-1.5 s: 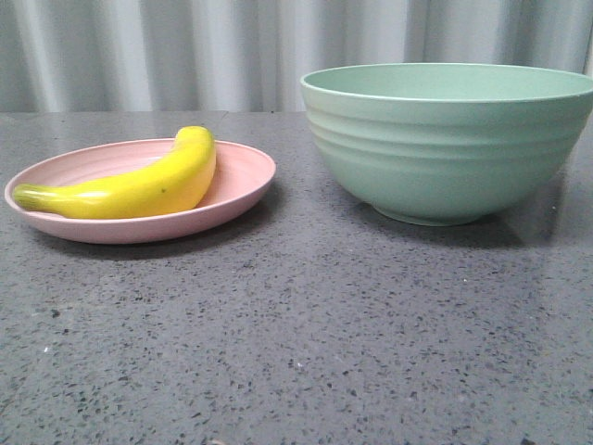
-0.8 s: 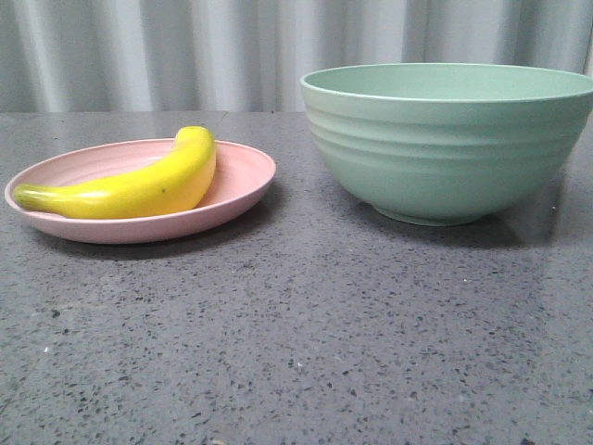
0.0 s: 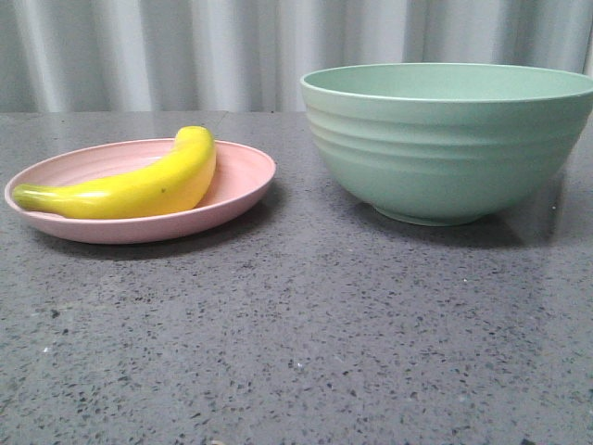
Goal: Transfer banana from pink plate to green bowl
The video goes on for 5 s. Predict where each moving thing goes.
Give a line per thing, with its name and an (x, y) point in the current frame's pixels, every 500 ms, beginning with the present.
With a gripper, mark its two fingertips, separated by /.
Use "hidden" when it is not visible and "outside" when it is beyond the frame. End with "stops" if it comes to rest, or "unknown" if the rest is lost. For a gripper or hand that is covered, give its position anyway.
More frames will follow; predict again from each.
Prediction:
left black gripper: outside outside outside outside outside outside outside outside (174, 142)/(111, 131) (194, 198)/(133, 176) (192, 209)/(146, 185)

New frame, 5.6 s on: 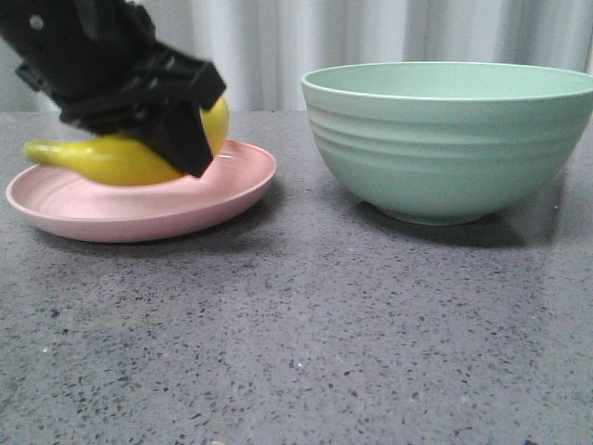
yellow banana: (146, 150) (232, 51) (314, 52) (357, 50) (362, 55) (382, 41) (419, 39) (455, 97) (465, 93) (474, 97) (484, 102)
left black gripper: (197, 175)/(156, 156) (295, 80)/(243, 63) (397, 83)/(332, 64) (455, 78)/(382, 59) (463, 79)/(375, 59) (474, 80)/(366, 57) outside outside outside outside outside
right black gripper: outside outside outside (477, 54)/(422, 41) (483, 37)/(424, 29) (486, 30)/(428, 23) outside (505, 37)/(433, 34) (512, 39)/(429, 35) outside outside

